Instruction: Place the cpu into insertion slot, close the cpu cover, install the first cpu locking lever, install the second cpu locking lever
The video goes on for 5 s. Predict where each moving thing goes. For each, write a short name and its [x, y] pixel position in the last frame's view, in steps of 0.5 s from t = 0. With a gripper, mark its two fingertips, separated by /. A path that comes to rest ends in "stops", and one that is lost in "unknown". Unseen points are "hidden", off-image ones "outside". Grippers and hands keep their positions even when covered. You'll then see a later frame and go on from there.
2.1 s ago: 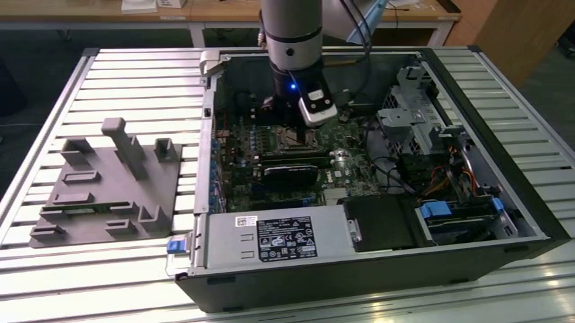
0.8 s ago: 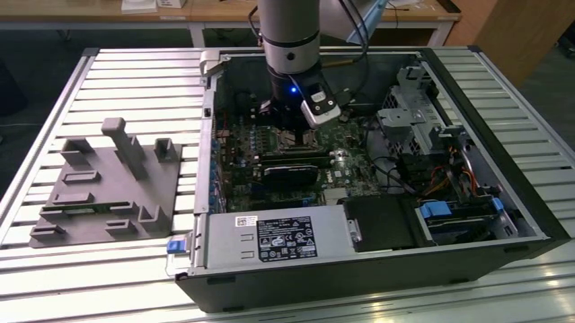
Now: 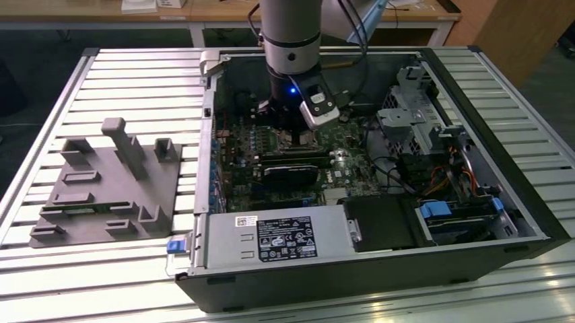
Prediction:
gripper: [297, 146]/[297, 146] [290, 148]/[289, 148] [287, 148]/[286, 148] [288, 149]/[287, 149] [289, 150]/[288, 150] [289, 151]/[288, 151] [288, 152]/[288, 152] [288, 151]/[287, 151] [287, 153]/[286, 153] stops

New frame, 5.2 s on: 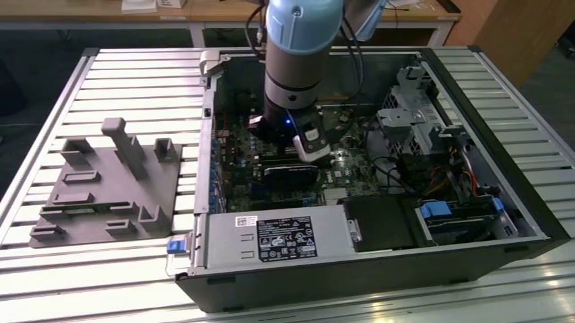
gripper: [283, 155]/[283, 155] [282, 154]/[281, 154] [281, 153]/[280, 153] [280, 152]/[279, 152] [280, 152]/[279, 152] [280, 150]/[279, 150] [280, 146]/[280, 146] [280, 142]/[280, 142] [280, 137]/[280, 137] [281, 135]/[281, 135] [287, 136]/[286, 136]

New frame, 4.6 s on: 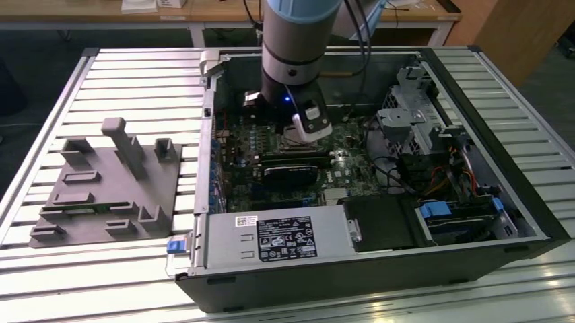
gripper: [282, 135]/[282, 135] [288, 136]/[288, 136] [294, 137]/[293, 137] [297, 140]/[297, 140] [297, 143]/[297, 143] [297, 145]/[296, 145] [295, 146]/[295, 146] [293, 148]/[293, 148] [292, 151]/[291, 151] [289, 153]/[289, 153] [287, 152]/[286, 152]

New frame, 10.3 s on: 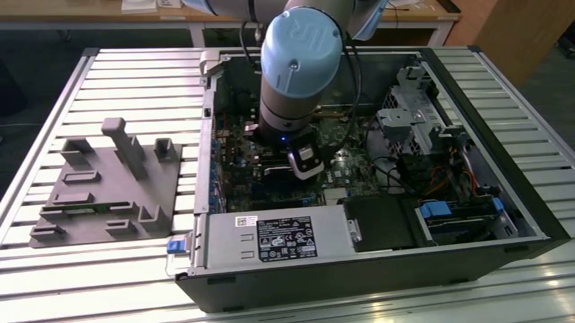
gripper: [279, 153]/[279, 153] [279, 151]/[279, 151] [280, 157]/[280, 157] [284, 158]/[284, 158] [287, 156]/[287, 156] [290, 153]/[290, 153] [294, 151]/[293, 151] [296, 151]/[295, 151] stops

